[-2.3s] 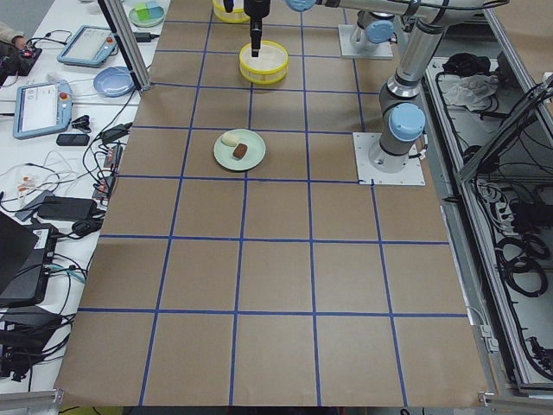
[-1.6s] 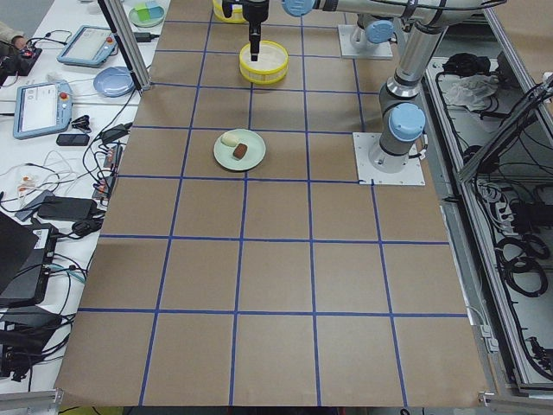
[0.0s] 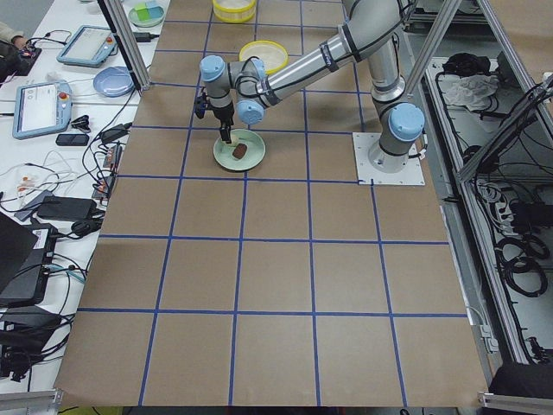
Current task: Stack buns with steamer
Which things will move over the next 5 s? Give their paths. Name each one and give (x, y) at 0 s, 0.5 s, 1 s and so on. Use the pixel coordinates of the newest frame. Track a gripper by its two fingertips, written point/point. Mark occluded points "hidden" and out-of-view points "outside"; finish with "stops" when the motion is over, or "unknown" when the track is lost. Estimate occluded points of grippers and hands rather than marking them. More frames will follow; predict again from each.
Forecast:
white bun: (230, 139) (230, 133) (229, 126) (229, 120) (240, 95) (253, 68) (256, 58) (255, 59) (253, 61) hidden hidden
yellow steamer tray: (234, 8) (234, 8) (234, 8) (234, 8) hidden hidden hidden hidden (251, 1) (255, 9) (259, 16)
robot's left gripper: (230, 141)/(232, 124) (229, 147)/(230, 136) (228, 140)/(228, 138) (229, 107)/(229, 106) (242, 63)/(241, 61) (252, 51)/(252, 49) (261, 60)/(259, 55) (264, 63)/(257, 49) (262, 64)/(255, 49) (253, 69)/(247, 54) (241, 90)/(238, 74)

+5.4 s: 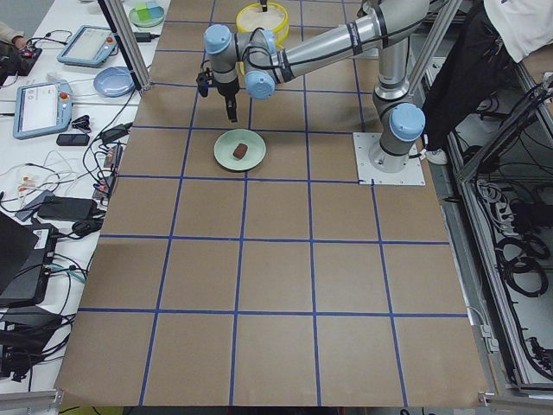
brown bun: (240, 151) (240, 151) (240, 151) (240, 151) (238, 135) (237, 112) (239, 88) (244, 75) (250, 62) (256, 54) (261, 47)
yellow steamer tray: (263, 22) (265, 34) (265, 41) (264, 45) (263, 45) stops
robot's left gripper: (235, 124)/(234, 106) (232, 154)/(232, 135) (234, 160)/(234, 142) (242, 159)/(241, 147) (239, 149)/(239, 146) (237, 114)/(237, 112) (237, 94)/(238, 92) (242, 84)/(242, 83) (253, 65)/(252, 63) (261, 50)/(261, 48) (263, 47)/(262, 45)
robot's right gripper: (267, 14)/(267, 13) (268, 25)/(268, 24) (271, 32)/(271, 31) (268, 34)/(268, 33) (267, 35)/(267, 34) (266, 35)/(266, 34) (264, 35)/(264, 34) (264, 36)/(264, 35) (265, 38)/(265, 36) (259, 30)/(260, 20) outside

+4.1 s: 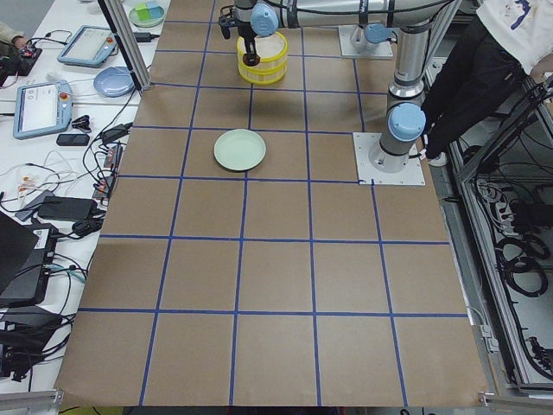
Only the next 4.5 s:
brown bun: (251, 60) (257, 53) (262, 46) stops
robot's left gripper: (255, 61)/(254, 59) (262, 48)/(261, 47) (264, 47)/(263, 46) (268, 53)/(260, 41) (268, 53)/(260, 38) (254, 60)/(248, 44) (243, 77)/(241, 59) (253, 67)/(251, 50) (259, 57)/(257, 39) (258, 56)/(257, 39)
robot's right gripper: (265, 38)/(265, 35) (258, 23)/(259, 12) outside outside stops

